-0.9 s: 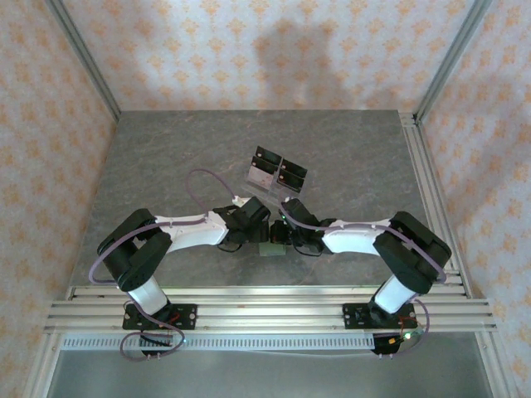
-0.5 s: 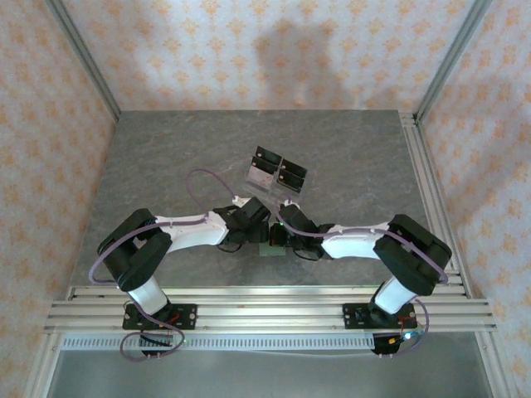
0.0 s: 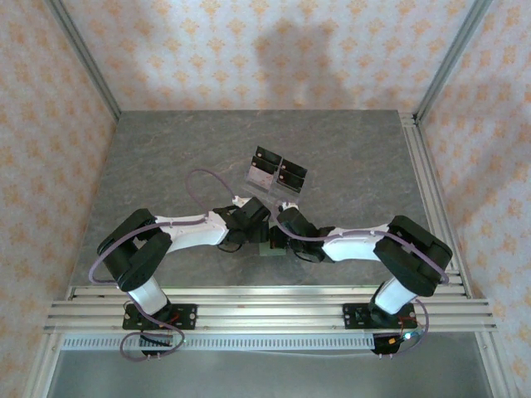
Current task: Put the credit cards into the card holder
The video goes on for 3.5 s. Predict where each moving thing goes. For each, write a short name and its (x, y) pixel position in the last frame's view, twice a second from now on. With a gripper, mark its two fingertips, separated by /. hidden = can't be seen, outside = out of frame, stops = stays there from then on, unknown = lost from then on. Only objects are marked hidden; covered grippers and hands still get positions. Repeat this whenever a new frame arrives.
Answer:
robot's left gripper: (237, 232)/(262, 232) (237, 232)/(262, 232) (237, 233)/(262, 233) (235, 229)/(264, 229) (192, 164)/(226, 158) (142, 187)/(174, 180) (146, 191)/(175, 184) (156, 189)/(185, 185)
robot's right gripper: (274, 235)/(274, 235) (274, 238)/(274, 238) (273, 237)/(285, 237) (285, 229)/(303, 229) (327, 169)/(353, 179) (368, 174)/(396, 187) (362, 185)/(390, 193) (361, 180)/(389, 188)

